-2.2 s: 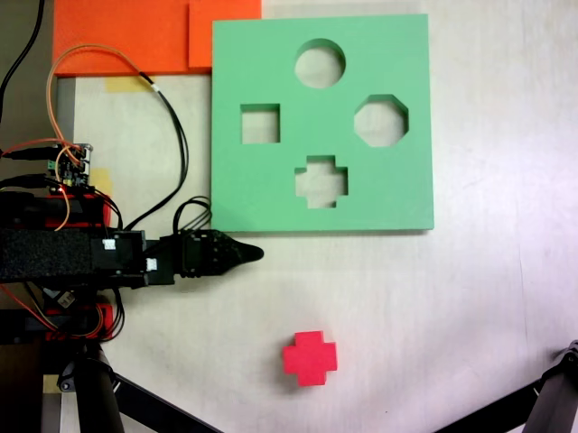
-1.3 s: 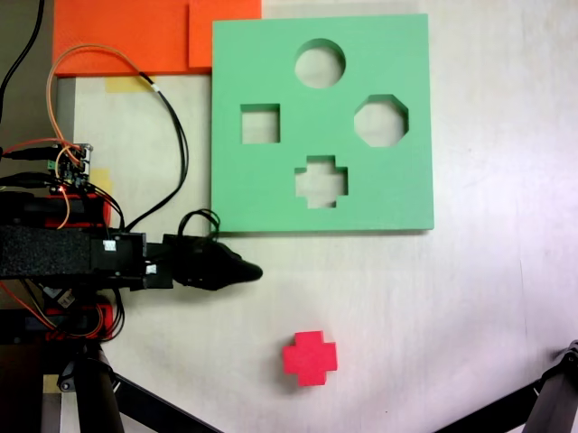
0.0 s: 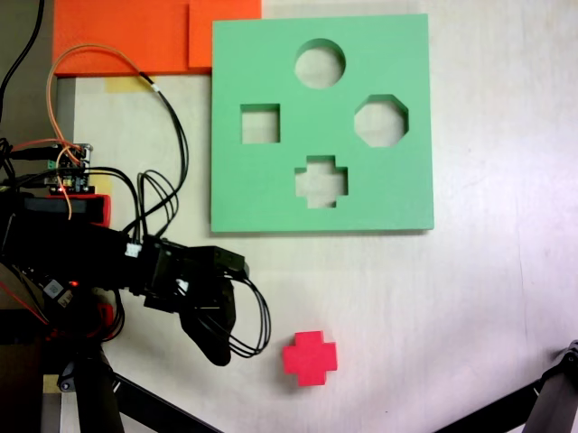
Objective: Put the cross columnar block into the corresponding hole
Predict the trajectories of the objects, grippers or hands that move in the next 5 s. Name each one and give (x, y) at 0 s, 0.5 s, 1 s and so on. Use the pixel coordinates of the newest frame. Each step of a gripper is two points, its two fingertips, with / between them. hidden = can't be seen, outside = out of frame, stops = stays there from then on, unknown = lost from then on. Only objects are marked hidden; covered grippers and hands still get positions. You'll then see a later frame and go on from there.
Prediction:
red cross-shaped block: (310, 358) (310, 358) (310, 358) (310, 358) (310, 358) (310, 357) (310, 356) (311, 354) (311, 354) (311, 353) (297, 364)
black robot gripper: (247, 273)/(223, 364) (275, 304)/(266, 397) (299, 318)/(294, 410) (308, 325)/(303, 414) (312, 327)/(309, 411) (311, 328)/(308, 402) (310, 329)/(308, 392) (310, 329)/(307, 382) (309, 328)/(307, 381) (309, 328)/(306, 379) (293, 331)/(288, 388)

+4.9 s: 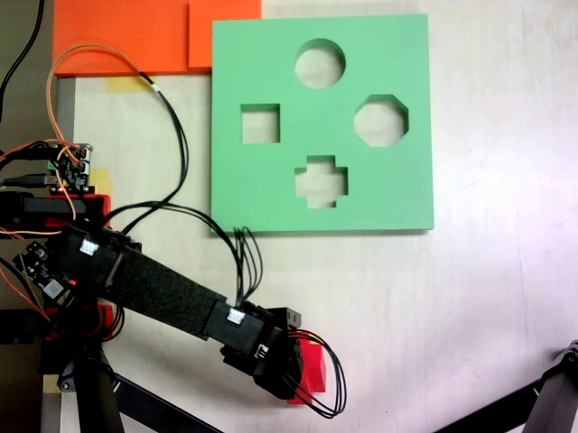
red cross-shaped block: (298, 366) (291, 355) (326, 266) (317, 218) (311, 178) (320, 170) (318, 167) (318, 169) (320, 171) stops
black robot gripper: (295, 334)/(291, 390) (286, 318)/(279, 379) (316, 232)/(303, 292) (308, 186)/(299, 244) (303, 147)/(297, 203) (311, 140)/(305, 195) (311, 137)/(307, 192) (316, 139)/(312, 192) (319, 141)/(315, 194) (323, 143)/(320, 196) (327, 147)/(320, 206)

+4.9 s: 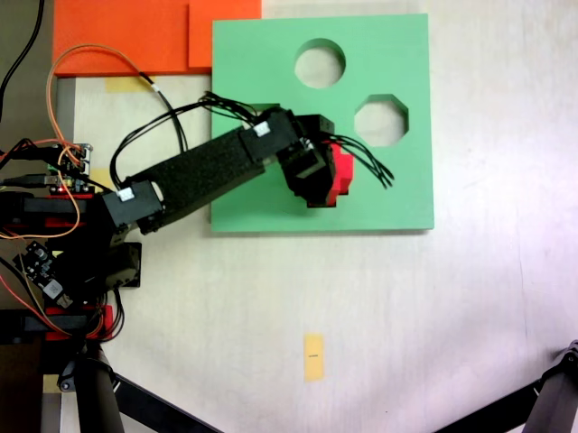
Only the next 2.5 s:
black robot gripper: (327, 146)/(322, 199) (327, 145)/(315, 221) (301, 163)/(293, 234) (271, 234)/(273, 267) (278, 282)/(277, 286) (262, 273)/(262, 276)

